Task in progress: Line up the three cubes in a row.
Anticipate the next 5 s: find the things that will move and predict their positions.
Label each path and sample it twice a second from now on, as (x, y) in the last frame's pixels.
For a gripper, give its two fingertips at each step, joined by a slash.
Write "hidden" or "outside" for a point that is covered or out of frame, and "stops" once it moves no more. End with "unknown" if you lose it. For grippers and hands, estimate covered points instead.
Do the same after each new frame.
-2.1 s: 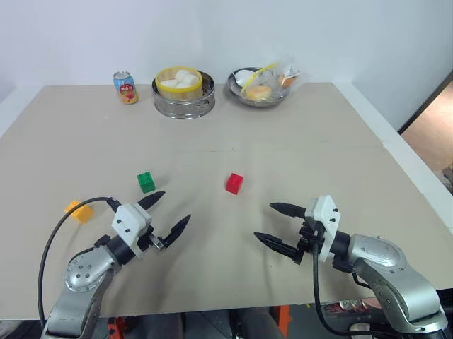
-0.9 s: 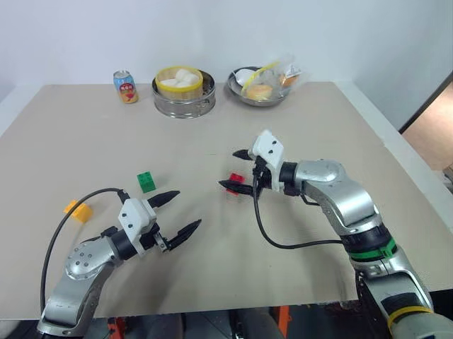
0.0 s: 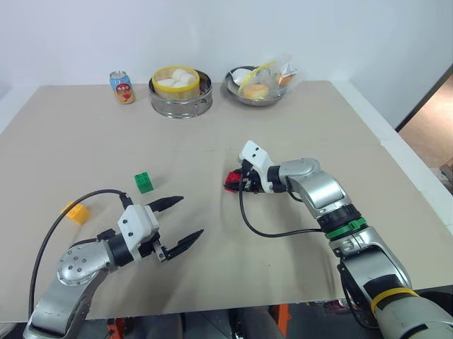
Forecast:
red cube: (233, 182) (247, 194) (249, 219) (231, 224) (225, 224) (223, 222) stops
left gripper: (184, 198)/(204, 229) (190, 200)/(208, 234) (197, 207)/(211, 244) (196, 214)/(209, 252) (194, 213)/(209, 250) (185, 207)/(202, 242) (147, 182)/(169, 207) (128, 163)/(152, 181) (133, 168)/(152, 184) (139, 172)/(151, 187) (151, 179)/(160, 195)
right gripper: (231, 173)/(223, 186) (242, 185)/(237, 201) (241, 210)/(240, 229) (221, 216)/(224, 234) (216, 216)/(220, 234) (215, 212)/(217, 233) (213, 200)/(218, 234) (208, 187)/(212, 226) (209, 175)/(208, 211) (210, 163)/(204, 196) (216, 157)/(206, 188)

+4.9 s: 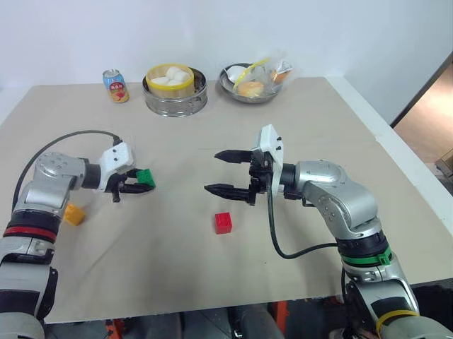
green cube: (146, 179) (172, 217) (178, 225) (176, 222) (174, 225) stops
yellow cube: (74, 213) hidden (74, 213) (74, 213) hidden (74, 213) (74, 213) (74, 213) (70, 213) (94, 218) (126, 226)
left gripper: (146, 172)/(155, 187) (174, 208)/(180, 227) (180, 217)/(187, 236) (178, 213)/(183, 231) (175, 206)/(178, 231) (138, 192)/(150, 216) (64, 186)/(96, 194) (53, 197)/(87, 202) (62, 205)/(86, 209) (96, 211)/(111, 220) (135, 219)/(141, 234)
right gripper: (214, 156)/(204, 186) (224, 163)/(215, 195) (221, 165)/(212, 198) (217, 183)/(215, 220) (215, 185)/(215, 224) (211, 183)/(212, 222) (201, 179)/(205, 219) (200, 181)/(204, 221) (202, 181)/(206, 220) (206, 184)/(210, 223) (211, 186)/(215, 226)

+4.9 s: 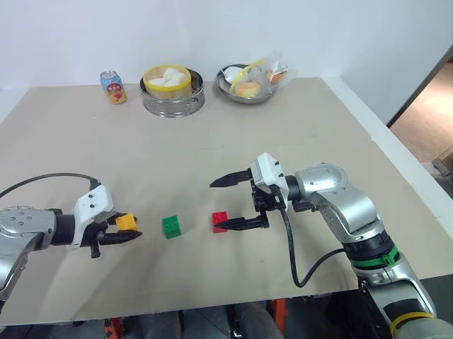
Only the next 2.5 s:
yellow cube: (127, 225) (119, 231) (117, 233) stops
left gripper: (137, 218)/(142, 233) (130, 224)/(133, 240) (129, 227)/(131, 243) (131, 227)/(131, 242) (130, 222)/(130, 248) (128, 219)/(130, 251)
right gripper: (210, 186)/(214, 225) (215, 189)/(219, 228) (217, 192)/(221, 231) stops

